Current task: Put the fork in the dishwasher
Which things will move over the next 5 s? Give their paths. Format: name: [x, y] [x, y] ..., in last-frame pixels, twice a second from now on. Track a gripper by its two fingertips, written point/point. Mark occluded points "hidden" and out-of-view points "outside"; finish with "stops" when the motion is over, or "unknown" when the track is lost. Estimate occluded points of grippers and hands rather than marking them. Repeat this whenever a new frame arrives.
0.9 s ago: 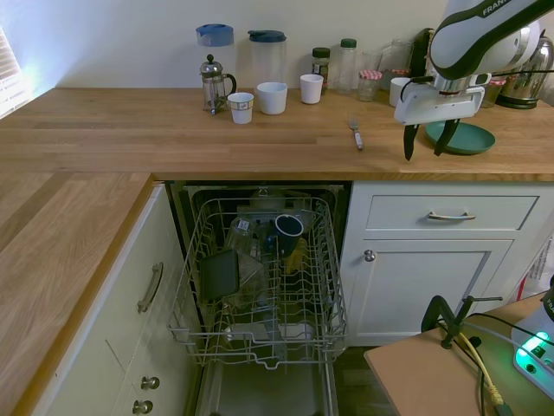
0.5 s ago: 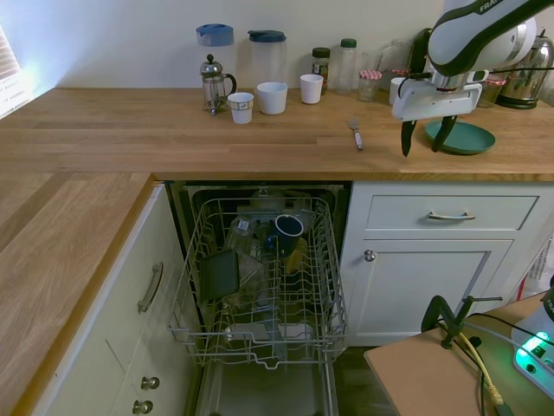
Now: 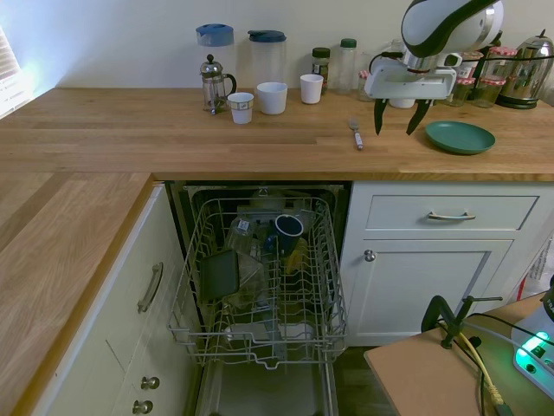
white-handled fork: [356, 133] [356, 133] [356, 133] [356, 133] [356, 133] [356, 133] [356, 133] [356, 133] [355, 133] [354, 121] [350, 123]
robot gripper: [377, 135]/[408, 135] [352, 122]/[383, 125] [346, 120]/[375, 124] [342, 125]/[371, 128] [341, 131]/[370, 134] [341, 135]/[370, 137] [342, 137]/[369, 139] [348, 137]/[363, 138] [352, 136]/[358, 136] [352, 126]/[357, 126] [348, 127]/[354, 127]

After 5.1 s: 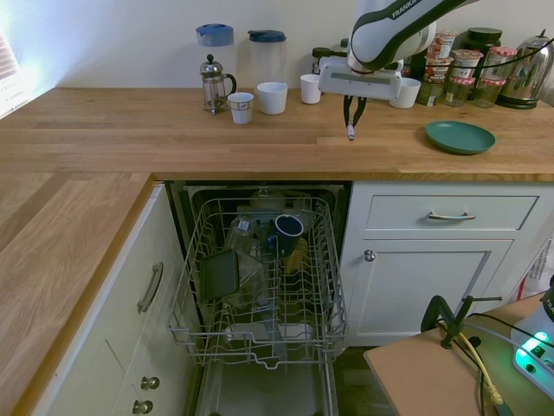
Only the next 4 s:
white-handled fork: [350, 123] [340, 129] [326, 151] [310, 196] [309, 233] [304, 260] [297, 276] [292, 287] [293, 289]
robot gripper: [347, 127]/[353, 127] [337, 133]/[343, 133] [323, 154]/[330, 154] [307, 198]/[314, 198] [306, 233]/[314, 233] [301, 260]/[308, 260] [293, 275]/[300, 275] [288, 284]/[295, 284] [288, 287]/[298, 287]

